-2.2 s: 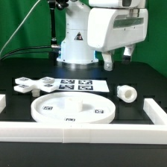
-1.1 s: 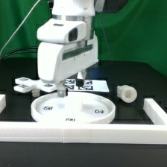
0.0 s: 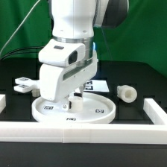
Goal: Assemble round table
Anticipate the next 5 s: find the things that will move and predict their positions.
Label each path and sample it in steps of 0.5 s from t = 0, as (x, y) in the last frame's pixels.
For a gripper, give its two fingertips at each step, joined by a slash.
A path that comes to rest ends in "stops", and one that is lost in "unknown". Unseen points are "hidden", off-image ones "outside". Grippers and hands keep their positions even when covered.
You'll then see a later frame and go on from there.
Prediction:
white round tabletop: (74, 109) (74, 109) (87, 111) (101, 112) (107, 113) (108, 113) stops
gripper: (66, 109)/(77, 100) (67, 108)/(76, 101) (79, 110)/(86, 103) (96, 112)/(101, 105) (103, 113)/(107, 106) (101, 115)/(109, 105) (97, 101)/(109, 92) (118, 84)/(137, 80) (124, 84)/(143, 79) (125, 81)/(144, 78) (125, 82)/(143, 80)

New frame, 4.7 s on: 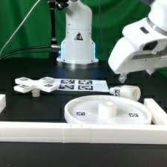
white cylindrical table leg: (127, 93) (127, 93) (127, 93) (127, 93) (127, 87) (127, 74) (127, 75) (127, 70) (128, 71) (127, 71) (122, 71)
gripper: (125, 81)/(143, 78) (124, 85)/(142, 82) (124, 92)/(141, 89) (124, 96)/(139, 93) (126, 94)/(136, 92) (127, 74)/(138, 71) (129, 77)/(140, 74) (123, 67)/(136, 66) (123, 68)/(137, 68) (123, 66)/(138, 66) (113, 66)/(129, 65)

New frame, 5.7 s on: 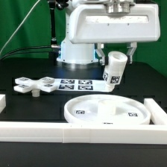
white cylindrical table leg: (116, 70) (110, 74) (110, 79) (112, 83) (111, 87) (109, 89) stops
gripper: (108, 64)/(125, 63) (103, 65)/(120, 65) (101, 68)/(118, 69) (106, 74)/(122, 74) (105, 79)/(121, 79) (102, 79)/(124, 79) (99, 60)/(126, 63) (100, 59)/(127, 61) (103, 66)/(129, 66) (107, 68)/(132, 65) (97, 71)/(122, 68)

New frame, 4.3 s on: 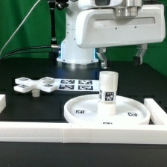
gripper: (109, 67)/(135, 64) (97, 70)/(122, 68) (96, 74)/(121, 71) (96, 81)/(121, 77) (101, 81)/(116, 79) (101, 80)/(117, 79) (99, 80)/(118, 80) (100, 79)/(117, 81) (104, 79)/(114, 82) (107, 78)/(112, 83) (105, 78)/(116, 83)

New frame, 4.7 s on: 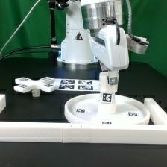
gripper: (107, 78)/(112, 83) (103, 78)/(119, 83) (99, 80)/(124, 83) (97, 82)/(127, 81) (99, 84)/(126, 80) (100, 85)/(121, 80) (106, 87)/(118, 80) (110, 90)/(113, 81) (113, 91)/(107, 82) (111, 90)/(106, 84) (107, 90)/(108, 84)

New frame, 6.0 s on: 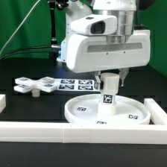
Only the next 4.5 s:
gripper: (101, 88)/(116, 86) (99, 88)/(117, 87) (101, 86)/(117, 89) (100, 86)/(120, 90) (96, 88)/(124, 90) (97, 90)/(124, 88) (100, 91)/(122, 86) (102, 92)/(117, 85) (109, 92)/(114, 85) (112, 93)/(108, 85)

